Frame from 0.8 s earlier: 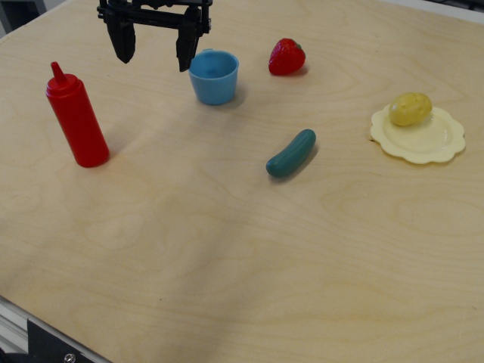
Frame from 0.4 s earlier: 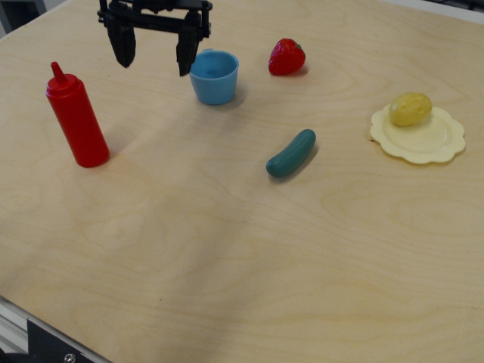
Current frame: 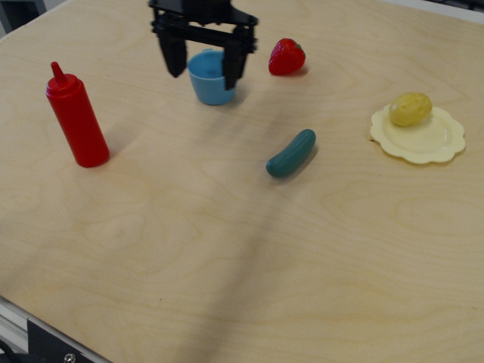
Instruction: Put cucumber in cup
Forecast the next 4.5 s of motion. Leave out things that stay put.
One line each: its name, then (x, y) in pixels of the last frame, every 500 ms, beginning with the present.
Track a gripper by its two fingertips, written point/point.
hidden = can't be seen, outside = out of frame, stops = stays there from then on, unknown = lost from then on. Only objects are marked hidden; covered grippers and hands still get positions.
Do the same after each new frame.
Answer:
green cucumber: (293, 155) (293, 155) (293, 155) (293, 155) (295, 157) (282, 148) (244, 82) (218, 48) (215, 56) (217, 64)
black gripper: (175, 76)/(228, 89) (245, 106)/(292, 126) (271, 130)/(314, 153) (276, 144)/(317, 168) (285, 153)/(311, 167) (271, 143)/(297, 158) (233, 80)/(259, 92) (207, 47)/(233, 57) (203, 38)/(234, 48) (199, 45)/(241, 56)

